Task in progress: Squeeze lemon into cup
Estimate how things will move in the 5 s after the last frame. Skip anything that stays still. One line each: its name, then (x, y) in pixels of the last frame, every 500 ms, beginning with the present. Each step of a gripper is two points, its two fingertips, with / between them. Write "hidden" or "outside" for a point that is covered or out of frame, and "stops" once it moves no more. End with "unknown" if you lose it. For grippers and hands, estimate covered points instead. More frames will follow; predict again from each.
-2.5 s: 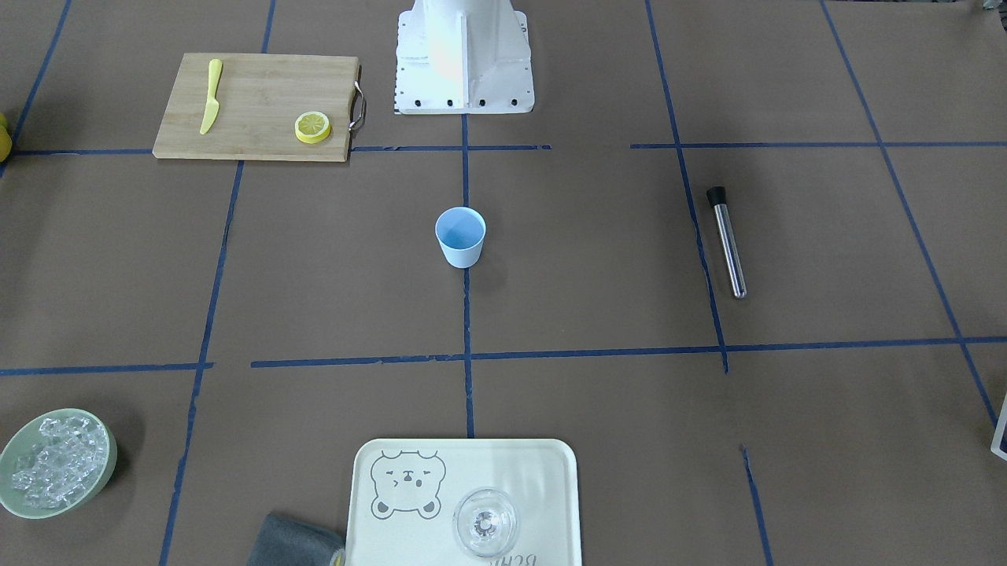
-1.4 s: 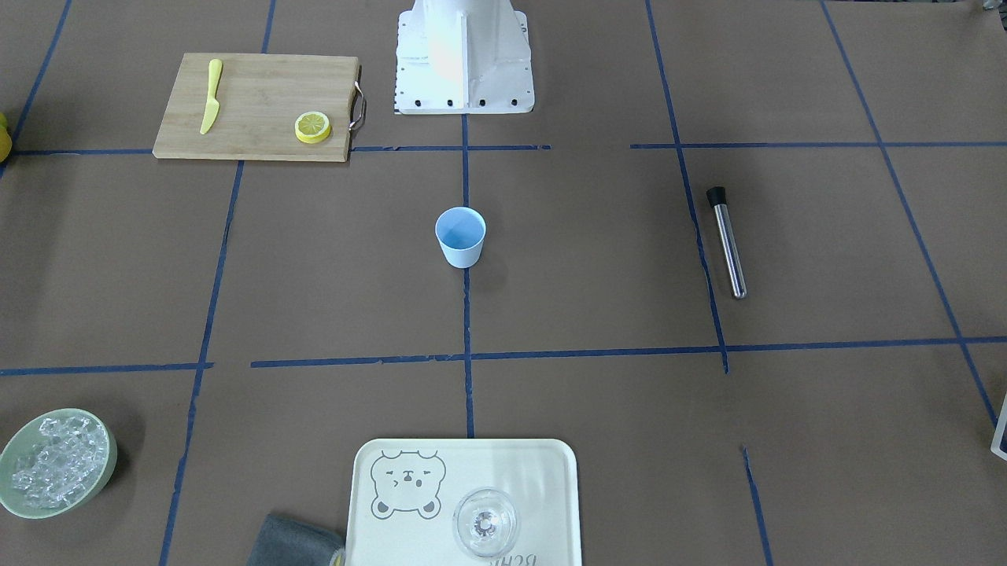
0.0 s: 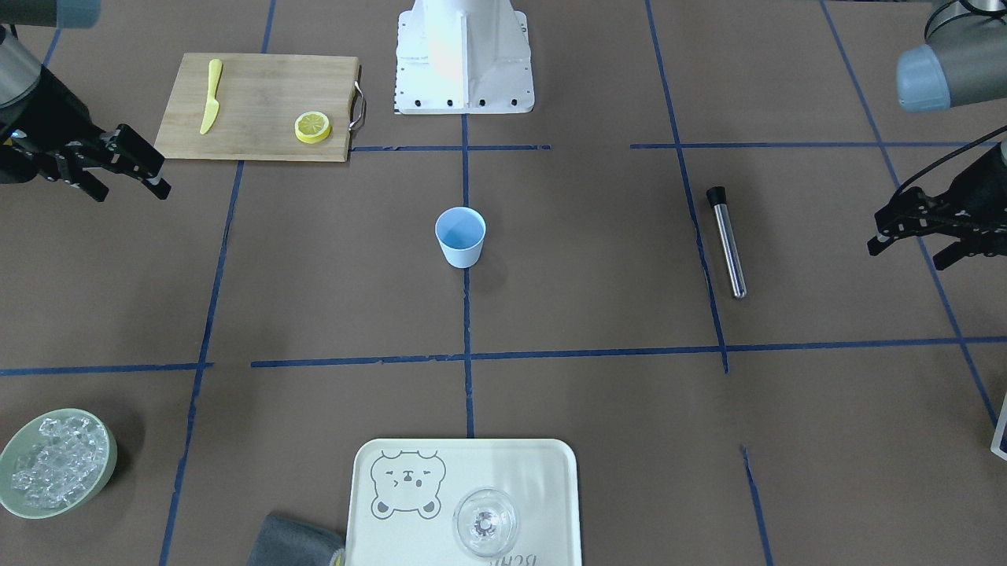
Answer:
robot's left gripper: (933, 265)/(871, 251) (846, 268)/(788, 258) (809, 273)/(753, 263) (786, 275)/(731, 264) stops
robot's right gripper: (167, 195)/(108, 197) (260, 165)/(205, 167) (321, 144)/(269, 146) (345, 130)/(296, 131) (339, 134)/(291, 134) (333, 134)/(286, 133) (338, 130)/(290, 129) (336, 130)/(289, 129) (330, 131)/(298, 131) stops

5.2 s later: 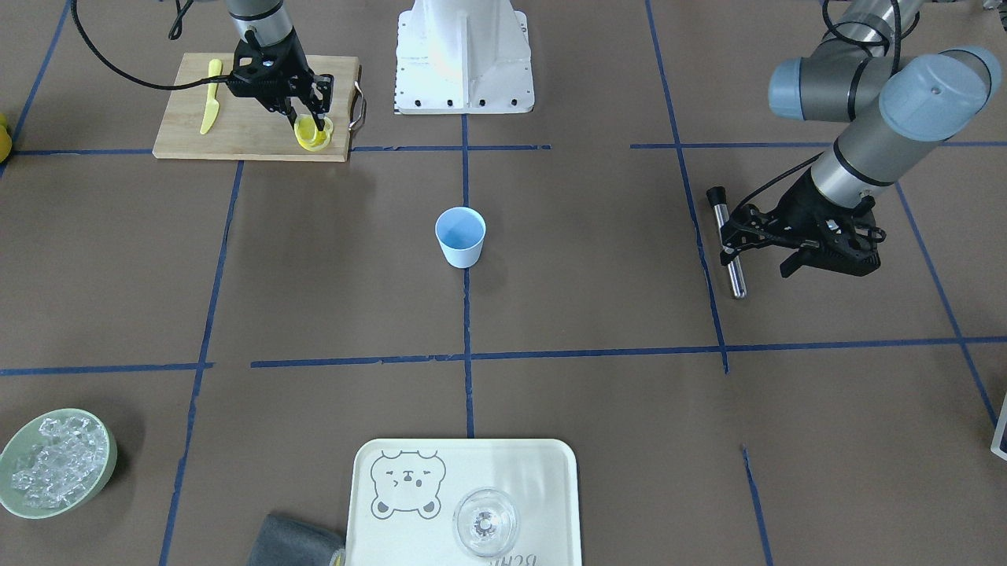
lemon slice: (308, 129) (306, 126) (305, 126) (304, 127) (341, 133) (382, 157) (422, 186) (446, 208) (459, 227) (463, 235) (462, 237)
lemon slice: (312, 135) (310, 138) (299, 143) (286, 147) stops
robot's right gripper: (320, 130)/(298, 129) (321, 126)/(297, 126) (320, 127)/(295, 126) (320, 128)/(296, 128) (355, 133)/(329, 132) (407, 155)/(379, 153) (442, 188)/(413, 185) (463, 210)/(434, 206) (477, 217)/(443, 213) (493, 217)/(436, 212) (473, 227)/(415, 220)

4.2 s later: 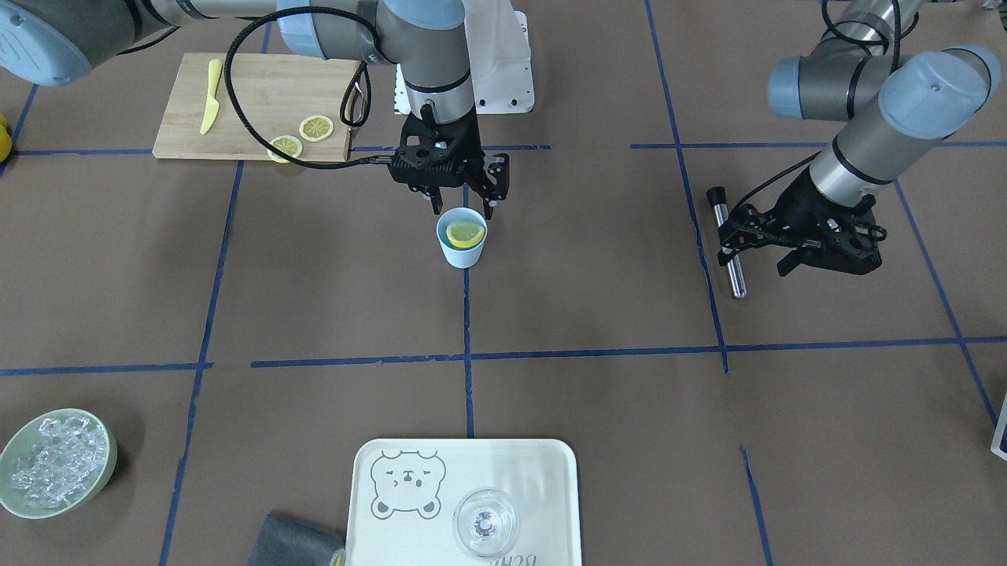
steel muddler with black tip: (727, 242) (727, 242) (727, 242) (727, 242) (727, 242) (727, 242) (726, 241) (725, 240) (718, 246) (706, 261) (661, 265)
robot's left gripper: (776, 272)/(722, 262) (777, 272)/(722, 262) (770, 268)/(718, 263) (767, 258)/(717, 257) (759, 258)/(710, 256) (753, 257)/(705, 256) (735, 259)/(718, 259) (730, 252)/(715, 250) (736, 270)/(718, 268) (753, 287)/(731, 286) (675, 278)/(651, 275)
robot's right gripper: (487, 218)/(441, 213) (492, 218)/(435, 212) (445, 234)/(386, 227) (361, 241)/(298, 239) (279, 259)/(210, 261) (249, 264)/(178, 267) (243, 264)/(173, 268) (214, 264)/(142, 268) (75, 256)/outside outside outside

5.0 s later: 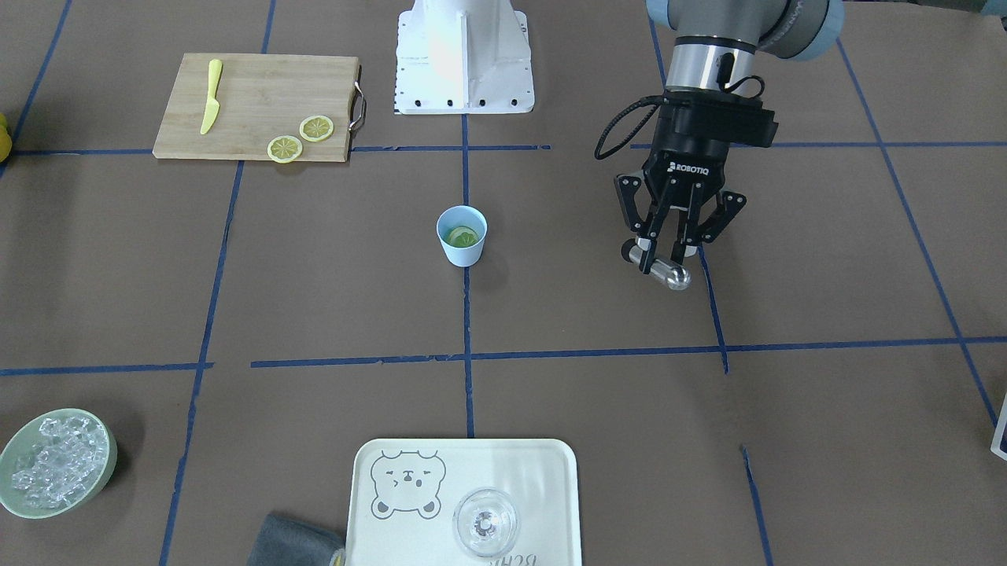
steel muddler with black tip: (656, 264) (604, 239) (551, 213) (506, 193) (480, 187) (476, 194) (473, 202) (469, 204) (465, 205) (462, 206) (475, 199)
robot's left gripper: (671, 277)/(647, 274) (624, 248)/(599, 240) (552, 208)/(530, 197) (508, 188)/(487, 178) (487, 191)/(466, 183) (481, 199)/(461, 192) (481, 206)/(462, 199) (477, 213)/(459, 207) (477, 218)/(459, 212) (473, 215)/(455, 208) (464, 182)/(445, 174)

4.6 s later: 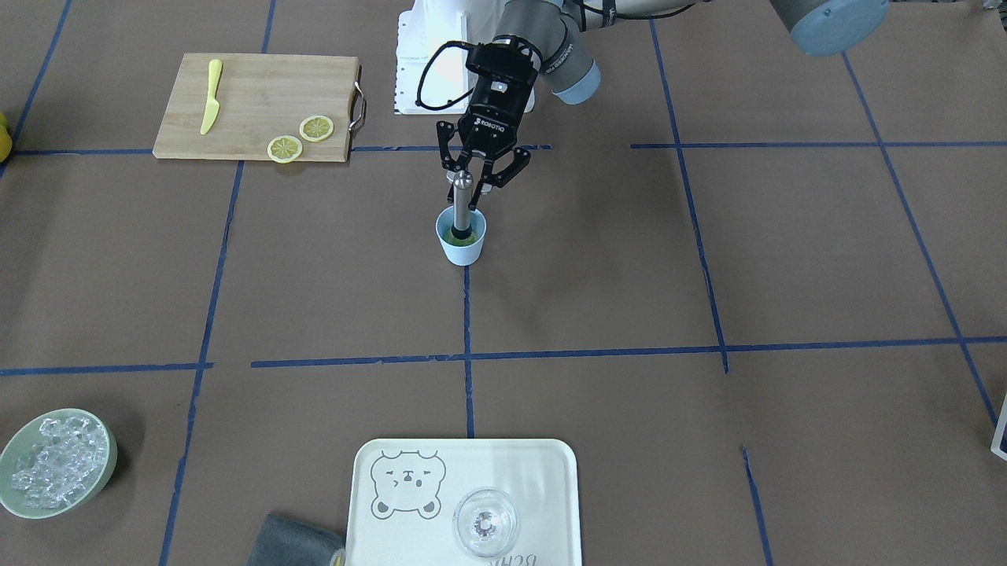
steel muddler with black tip: (461, 206) (479, 197) (496, 188) (546, 185) (630, 187) (687, 193) (736, 201) (775, 211) (788, 230) (795, 243) (793, 245)
robot's left gripper: (470, 209)/(452, 203) (462, 170)/(442, 162) (477, 161)/(457, 149) (550, 206)/(533, 191) (638, 203)/(622, 188) (699, 219)/(681, 209) (760, 220)/(741, 216) (786, 228)/(767, 229) (802, 252)/(785, 255) stops

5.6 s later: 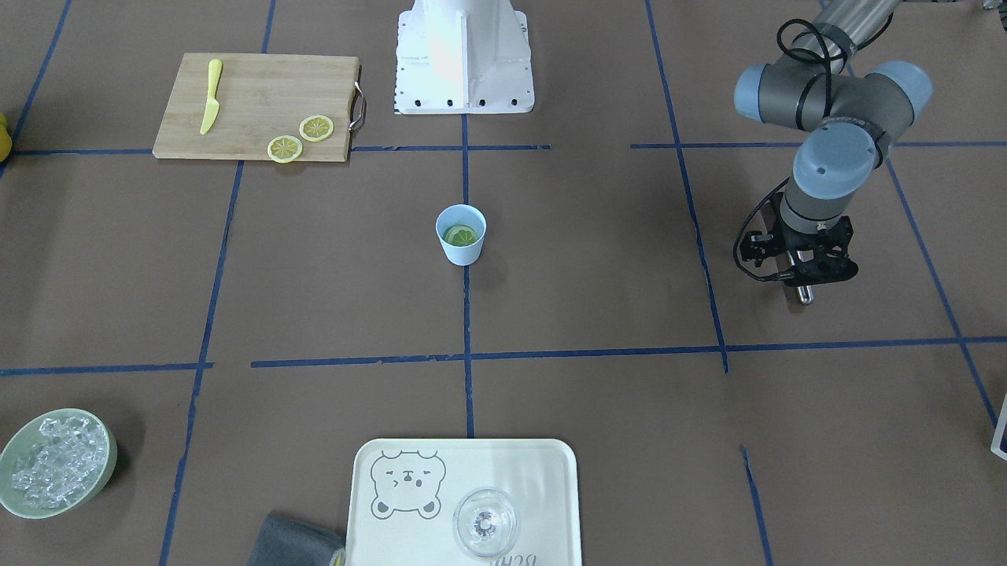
robot's left gripper: (815, 256)/(759, 263) (874, 260)/(811, 262) (1002, 252)/(933, 245) outside outside outside outside stops

